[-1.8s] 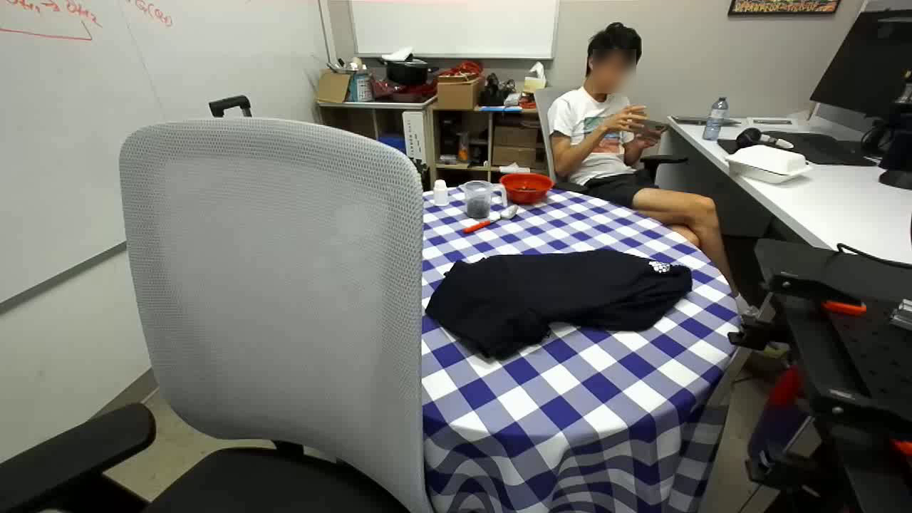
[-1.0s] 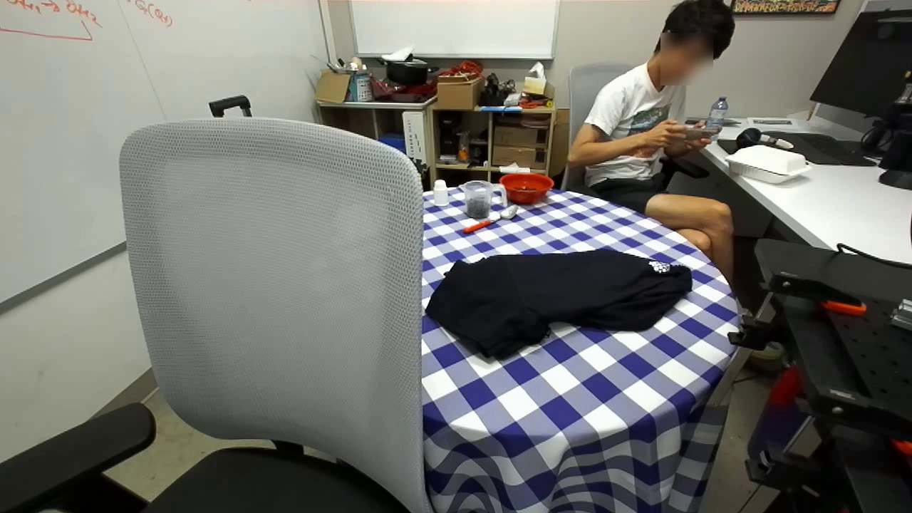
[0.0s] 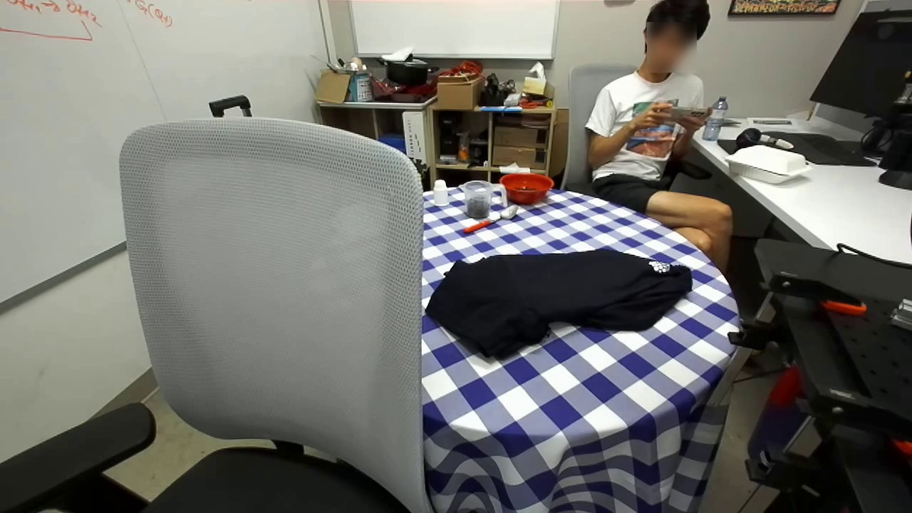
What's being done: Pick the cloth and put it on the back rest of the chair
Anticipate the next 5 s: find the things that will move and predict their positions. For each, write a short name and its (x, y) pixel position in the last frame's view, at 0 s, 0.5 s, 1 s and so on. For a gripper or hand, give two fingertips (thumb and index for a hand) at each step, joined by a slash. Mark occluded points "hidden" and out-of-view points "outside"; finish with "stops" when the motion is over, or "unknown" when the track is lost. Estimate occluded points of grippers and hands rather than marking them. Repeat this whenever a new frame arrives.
smartphone: (683, 113) (665, 112) hidden hidden hidden hidden hidden hidden hidden hidden (631, 110)
hand on the left: (664, 105)/(671, 104) (646, 106)/(652, 105) outside outside outside outside outside outside outside outside (616, 108)/(621, 108)
hand on the right: (697, 110)/(690, 114) (677, 108)/(671, 111) outside outside outside outside outside outside outside outside (646, 104)/(638, 110)
gripper: outside (588, 88)/(559, 135) (574, 166)/(547, 217) (561, 202)/(540, 249) (532, 220)/(511, 263) (506, 246)/(488, 288) (484, 278)/(465, 322) (491, 300)/(476, 344) (490, 321)/(477, 359) (484, 327)/(479, 340) (470, 271)/(469, 274)

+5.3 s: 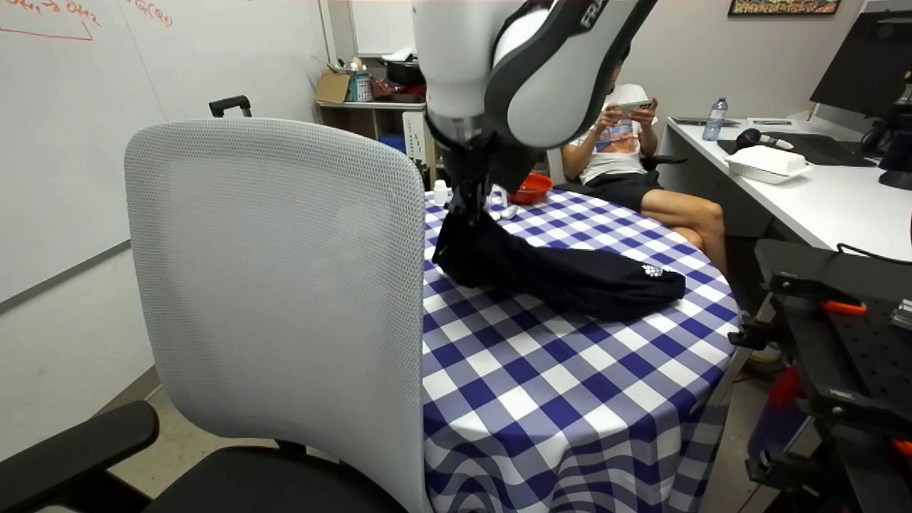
black cloth: (550, 269) (525, 213) (496, 151) (454, 108) (409, 76) (293, 59) (202, 95) (270, 313) (305, 278) stops
smartphone: (631, 110) (633, 110) (633, 111) (632, 112) (631, 113) (631, 113) (631, 113) (635, 115) (645, 126) (658, 159) (668, 174)
hand on the left: (616, 108)/(621, 108) (617, 108)/(623, 108) (618, 108)/(624, 108) (618, 109)/(625, 108) (618, 110)/(626, 110) (618, 110)/(626, 110) (619, 110)/(626, 110) (621, 111)/(628, 111) (629, 112)/(637, 114) (657, 101)/(669, 100) (747, 136)/(762, 133)
hand on the right: (646, 104)/(638, 110) (647, 105)/(640, 110) (649, 105)/(643, 109) (648, 106)/(643, 109) (648, 107)/(643, 110) (648, 107)/(643, 110) (649, 107)/(643, 110) (651, 110)/(645, 113) (659, 121)/(652, 124) (678, 153)/(667, 160) (687, 167)/(676, 176)
gripper: (476, 222)/(474, 225) (502, 133)/(499, 135) outside outside outside outside outside outside outside outside outside

